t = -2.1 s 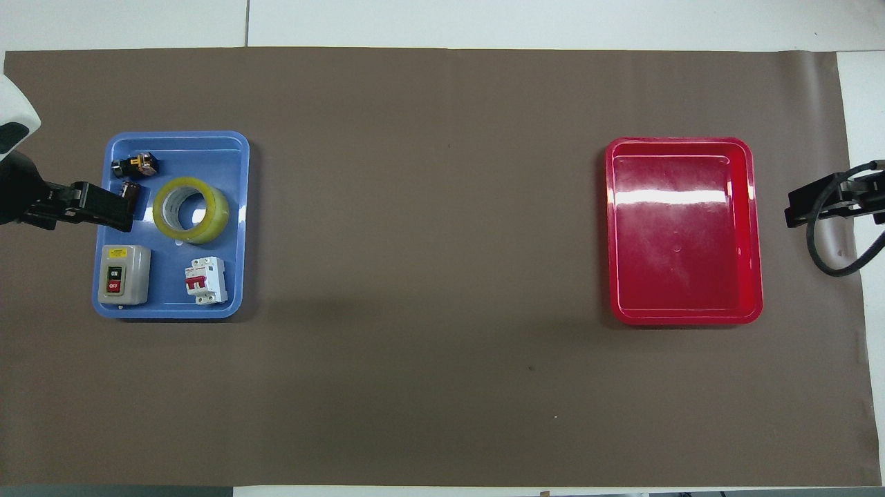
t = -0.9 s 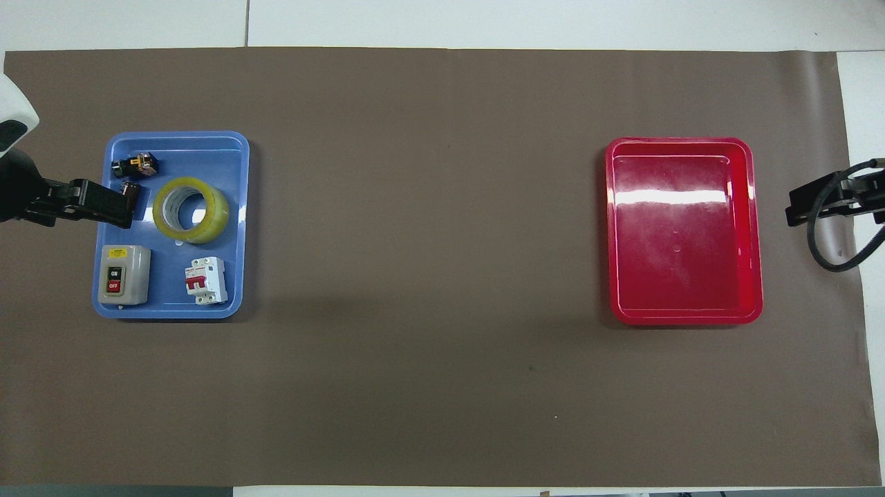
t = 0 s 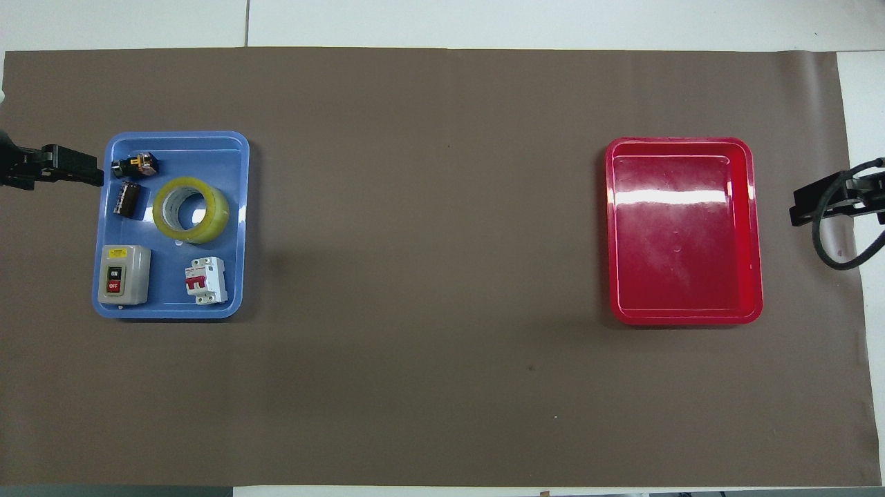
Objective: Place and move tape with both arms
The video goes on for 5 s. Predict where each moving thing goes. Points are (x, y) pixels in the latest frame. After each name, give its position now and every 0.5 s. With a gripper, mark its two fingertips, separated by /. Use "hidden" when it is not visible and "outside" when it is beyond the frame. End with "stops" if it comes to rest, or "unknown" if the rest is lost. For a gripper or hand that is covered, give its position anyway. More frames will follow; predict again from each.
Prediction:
yellow tape roll: (191, 210) (191, 210) (191, 210) (191, 210) (182, 197) (282, 172) (391, 192) (433, 217) stops
robot's left gripper: (91, 178)/(24, 182) (140, 178)/(94, 183) (157, 196)/(123, 201) (174, 203)/(145, 208) (158, 198)/(146, 200) (241, 170)/(227, 174) (394, 200)/(382, 204) (414, 215)/(400, 220) (354, 163)/(300, 189) (135, 188)/(60, 204) (106, 225)/(26, 237)
robot's right gripper: (882, 214)/(800, 216) (882, 214)/(800, 216) (881, 214)/(800, 216) (881, 214)/(800, 216) (881, 214)/(800, 216) (881, 214)/(800, 216) (864, 202)/(785, 204) (852, 202)/(773, 206) (654, 191)/(592, 197) (509, 200)/(458, 205) (483, 202)/(436, 213)

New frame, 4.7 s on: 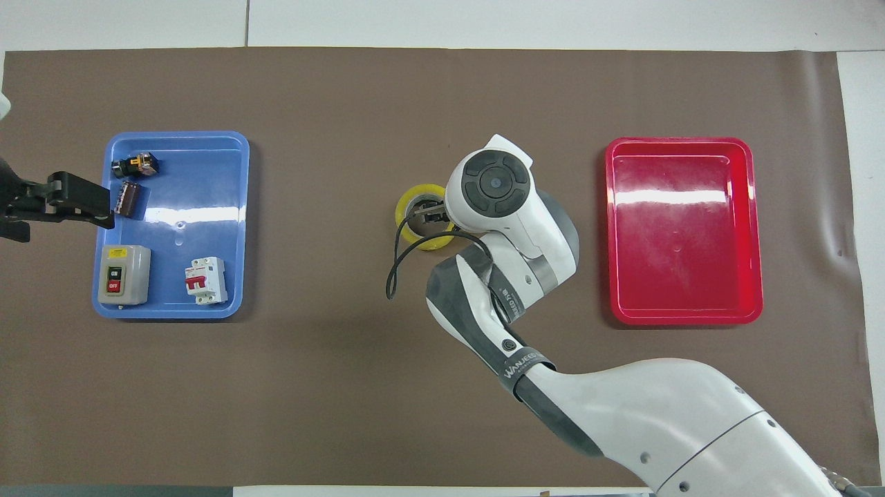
yellow tape roll: (427, 217) (427, 217) (433, 214) (495, 187) (607, 197) (677, 218) (679, 233) stops
robot's right gripper: (489, 204)/(440, 212) (477, 206)/(432, 217) (460, 208)/(448, 211) (520, 180)/(509, 182) (654, 187)/(643, 192) (704, 202)/(694, 208) (701, 218)/(692, 224) (703, 216)/(691, 224) (751, 200)/(700, 214) (806, 224)/(737, 221) outside/(831, 215)

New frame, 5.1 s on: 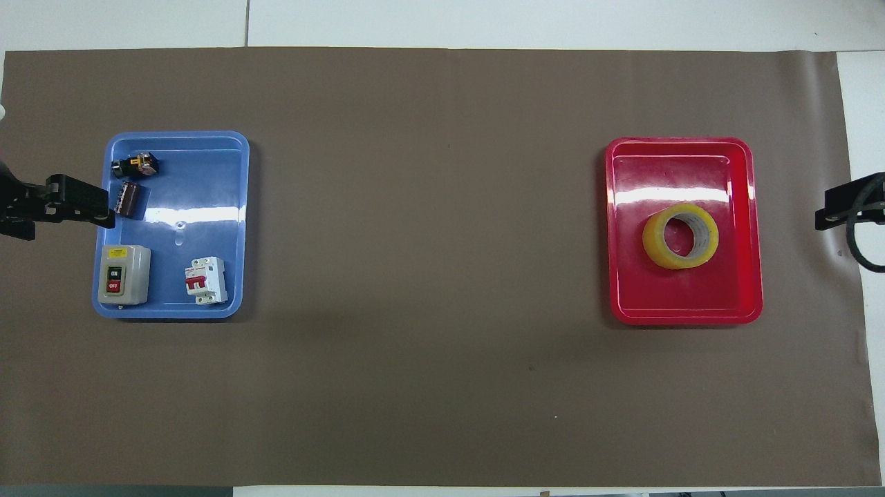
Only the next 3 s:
robot's right gripper: outside/(826, 219) outside/(804, 236) (863, 235)/(780, 229) (874, 230)/(793, 221) (870, 227)/(789, 219) stops

